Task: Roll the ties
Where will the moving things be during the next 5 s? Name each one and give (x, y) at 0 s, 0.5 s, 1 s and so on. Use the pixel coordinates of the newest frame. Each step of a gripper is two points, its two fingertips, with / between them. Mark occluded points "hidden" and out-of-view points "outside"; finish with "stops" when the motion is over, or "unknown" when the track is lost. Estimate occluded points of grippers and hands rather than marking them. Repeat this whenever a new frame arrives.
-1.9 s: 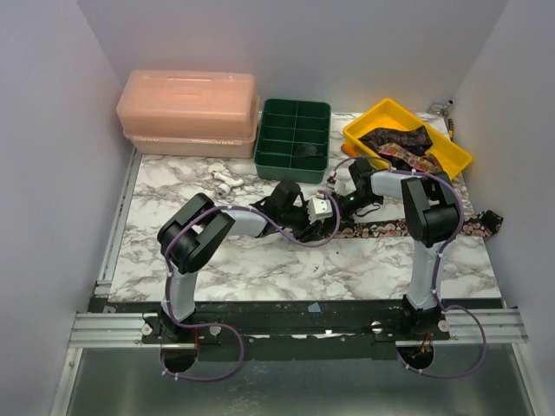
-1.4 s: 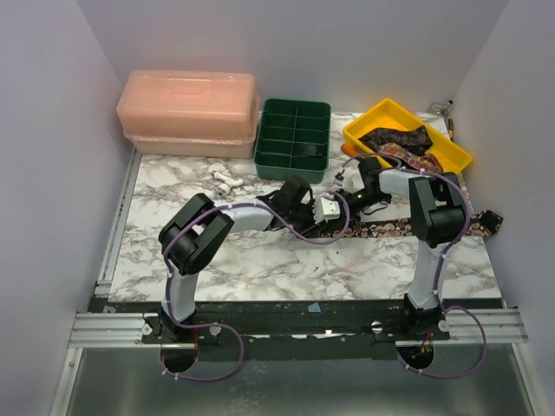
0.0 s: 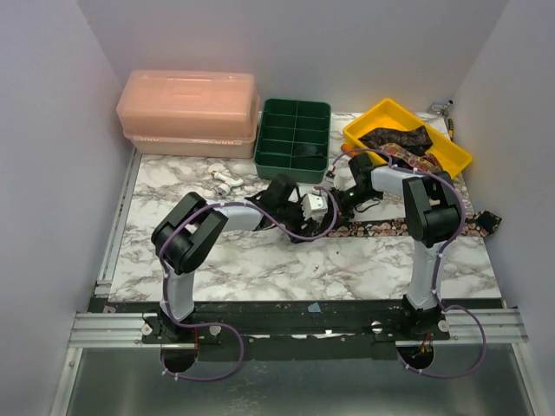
black floral tie: (401, 227) (400, 227) (400, 227) (398, 226) (398, 225) (398, 225) (398, 225) (397, 225) (393, 223) (390, 220) (389, 218)
robot's left gripper: (310, 223)/(314, 239) (316, 224)/(319, 235) (320, 227)/(321, 233) (313, 227)/(314, 233) (310, 224)/(314, 237) (310, 224)/(314, 241) (321, 221)/(324, 240) (323, 229)/(324, 236) (317, 227)/(319, 234) (314, 226)/(316, 234) (309, 225)/(312, 242)

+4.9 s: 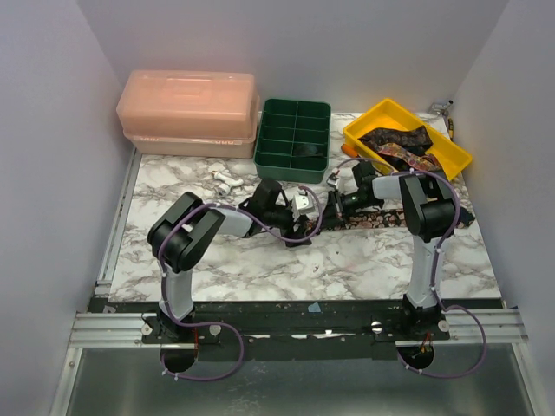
robot's left gripper: (308, 226)/(312, 242) (313, 228)/(315, 234) (311, 230)/(312, 237) (310, 224)/(312, 229) (308, 227)/(309, 233) (308, 227)/(309, 233) (308, 227)/(309, 233) (309, 218)/(311, 224) (304, 216)/(306, 222) (305, 225)/(306, 232) (303, 227)/(304, 233)
robot's right gripper: (316, 229)/(316, 229) (319, 228)/(321, 229) (330, 221)/(332, 222) (333, 222)/(337, 221) (339, 216)/(347, 211) (343, 217)/(343, 217) (343, 225)/(343, 225) (344, 229)/(344, 229) (345, 230)/(345, 230) (344, 226)/(348, 222) (339, 218)/(345, 216)

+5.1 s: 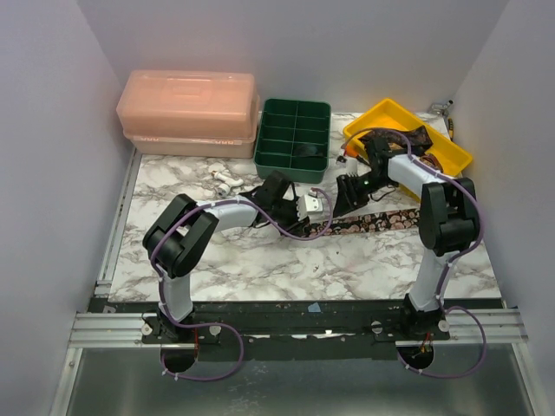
robot's left gripper: (303, 227)/(304, 233) (304, 228)/(305, 234) (304, 228)/(304, 234) (298, 222)/(302, 239) (313, 225)/(317, 241) (314, 224)/(316, 230) (310, 225)/(312, 231) (310, 225)/(311, 231) (307, 220)/(312, 238) (302, 210)/(311, 234) (303, 219)/(311, 244)
robot's right gripper: (332, 216)/(338, 215) (306, 223)/(312, 225) (307, 227)/(307, 227) (317, 230)/(317, 230) (319, 231)/(319, 231) (321, 222)/(327, 225) (314, 221)/(319, 224) (313, 223)/(316, 225) (321, 228)/(321, 228) (322, 229)/(322, 229) (316, 241)/(316, 241)

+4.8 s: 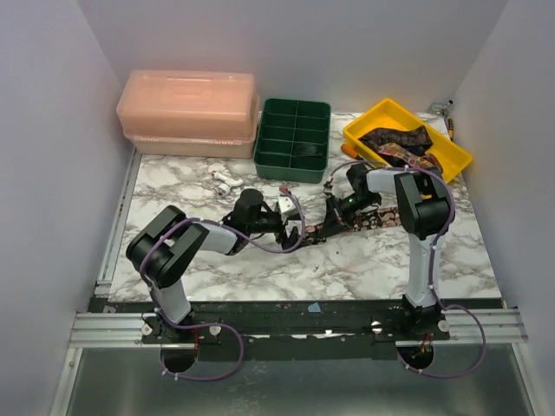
black floral tie: (376, 220) (377, 221) (377, 221) (383, 226) (386, 229) stops
robot's left gripper: (303, 216)/(311, 241) (306, 229)/(310, 243) (306, 233)/(308, 240) (305, 232)/(307, 239) (302, 228)/(305, 235) (310, 235)/(312, 241) (309, 237)/(311, 243) (309, 237)/(311, 243) (309, 237)/(312, 244) (310, 232)/(315, 246) (299, 224)/(308, 245)
robot's right gripper: (320, 239)/(320, 239) (313, 239)/(313, 239) (328, 222)/(331, 224) (352, 225)/(356, 225) (352, 225)/(356, 225) (339, 216)/(350, 219) (330, 227)/(336, 235) (318, 225)/(322, 231) (319, 234)/(320, 236) (322, 237)/(322, 237) (324, 237)/(324, 237)

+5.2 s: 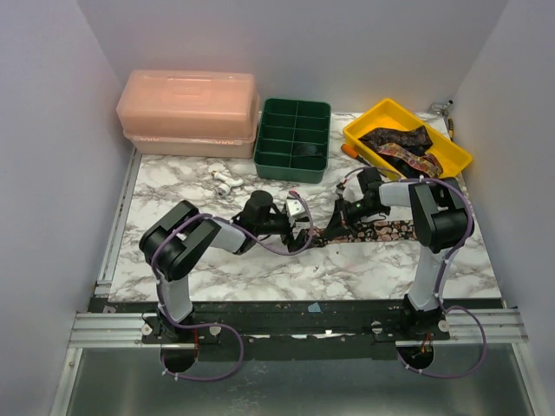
black floral tie: (385, 231) (385, 231) (385, 231) (385, 231) (383, 232) (379, 232) (373, 230) (373, 231) (374, 232) stops
robot's left gripper: (309, 220)/(316, 244) (321, 234)/(323, 240) (320, 230)/(322, 236) (317, 232)/(319, 238) (312, 226)/(317, 245) (313, 223)/(319, 248) (321, 230)/(323, 240) (311, 232)/(315, 245) (318, 234)/(320, 242) stops
robot's right gripper: (325, 237)/(325, 237) (325, 237)/(325, 237) (336, 221)/(345, 228) (321, 228)/(326, 232) (329, 236)/(329, 236) (330, 236)/(330, 236) (319, 237)/(319, 237) (320, 240)/(320, 240) (319, 240)/(319, 240) (334, 224)/(341, 227) (317, 229)/(323, 233)

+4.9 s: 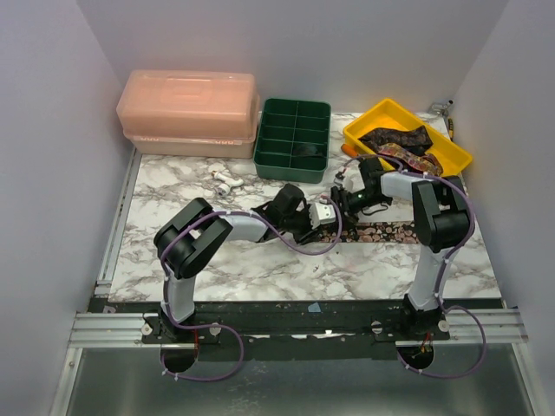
black floral tie: (379, 232) (377, 231) (375, 231) (374, 231) (373, 228) (372, 227) (369, 225) (369, 226) (366, 228) stops
robot's left gripper: (317, 231)/(318, 238) (316, 230)/(318, 240) (316, 225)/(320, 246) (329, 232)/(330, 240) (322, 229)/(324, 238) (321, 227)/(324, 240) (321, 222)/(325, 244) (332, 230)/(334, 241) (319, 234)/(322, 242) (318, 233)/(321, 240) (316, 228)/(322, 246)
robot's right gripper: (320, 225)/(328, 230) (321, 232)/(321, 232) (331, 237)/(331, 237) (330, 237)/(331, 237) (327, 226)/(337, 230) (327, 229)/(327, 229) (338, 235)/(338, 235) (334, 238)/(334, 238) (329, 229)/(339, 232) (324, 231)/(324, 231) (335, 236)/(335, 236)

